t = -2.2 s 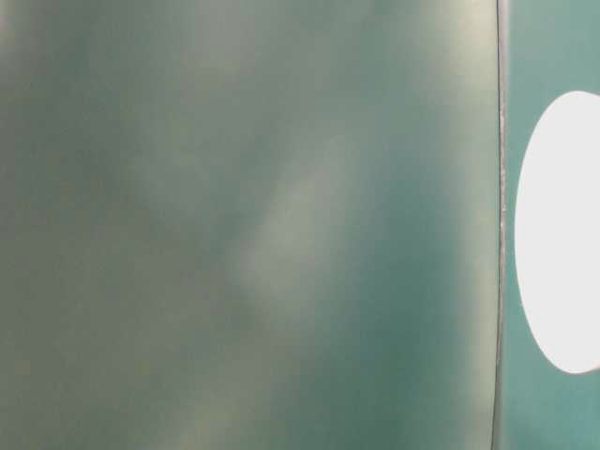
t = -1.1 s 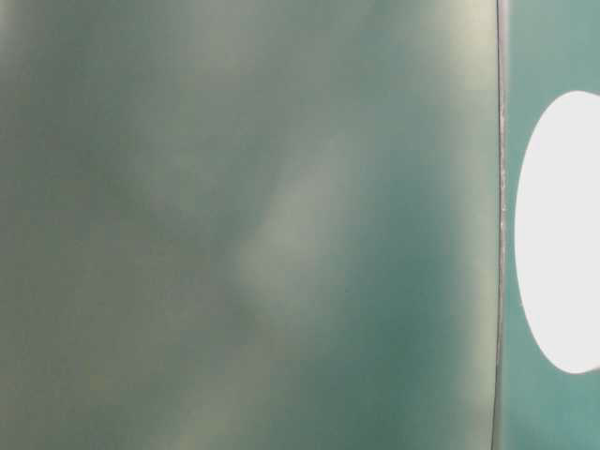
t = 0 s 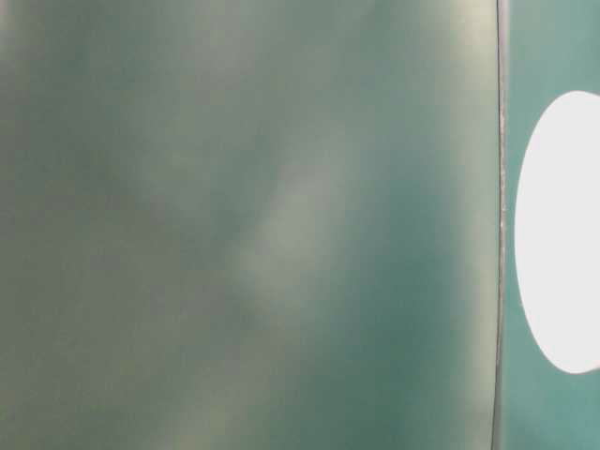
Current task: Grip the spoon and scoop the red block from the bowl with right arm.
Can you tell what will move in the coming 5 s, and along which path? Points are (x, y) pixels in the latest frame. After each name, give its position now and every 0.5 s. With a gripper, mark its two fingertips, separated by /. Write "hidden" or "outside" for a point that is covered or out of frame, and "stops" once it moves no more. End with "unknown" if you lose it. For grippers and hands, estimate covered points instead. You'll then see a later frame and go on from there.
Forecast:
red plastic spoon: hidden (575, 9) (406, 23) (346, 63) (337, 102) (372, 108) (428, 113) (474, 114) (517, 114) (544, 136) (556, 167)
black robot gripper: outside outside outside outside (297, 42)/(285, 53) (325, 50)/(314, 63) (368, 64)/(360, 80) (413, 77)/(406, 94) (458, 90)/(453, 106) (485, 113)/(480, 129) (498, 144)/(494, 159)

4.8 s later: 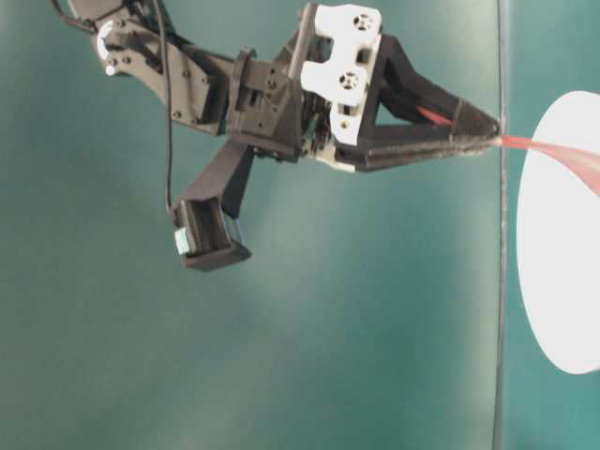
red plastic spoon: (558, 153) (551, 193) (548, 221) (541, 242) (539, 250) (541, 232) (536, 239) (543, 239) (544, 227) (528, 207) (516, 181)
small orange-red block: hidden hidden hidden (594, 333) (598, 329) (597, 329) (588, 337) (589, 334) (585, 321) (564, 300) (543, 278)
black robot gripper: (500, 130)/(495, 145) (496, 170)/(491, 184) (496, 195)/(491, 207) (488, 214)/(483, 226) (485, 223)/(480, 235) (489, 201)/(483, 212) (486, 205)/(480, 216) (493, 204)/(487, 216) (495, 189)/(488, 201) (482, 165)/(474, 177) (473, 133)/(464, 145)

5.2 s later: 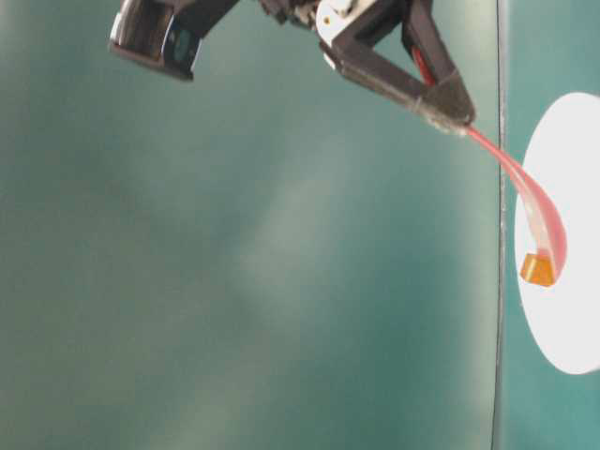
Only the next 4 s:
red plastic spoon: (514, 171) (510, 147) (519, 157) (506, 169) (490, 177) (487, 179) (478, 177) (451, 169) (426, 163)
small orange-red block: (538, 270) (523, 230) (533, 242) (514, 254) (496, 263) (494, 263) (482, 263) (452, 254) (426, 248)
black robot gripper: (473, 121)/(464, 132) (473, 90)/(462, 101) (486, 99)/(473, 111) (473, 110)/(461, 120) (459, 117)/(447, 128) (457, 118)/(445, 128) (448, 117)/(436, 128) (419, 106)/(406, 116) (394, 99)/(380, 109)

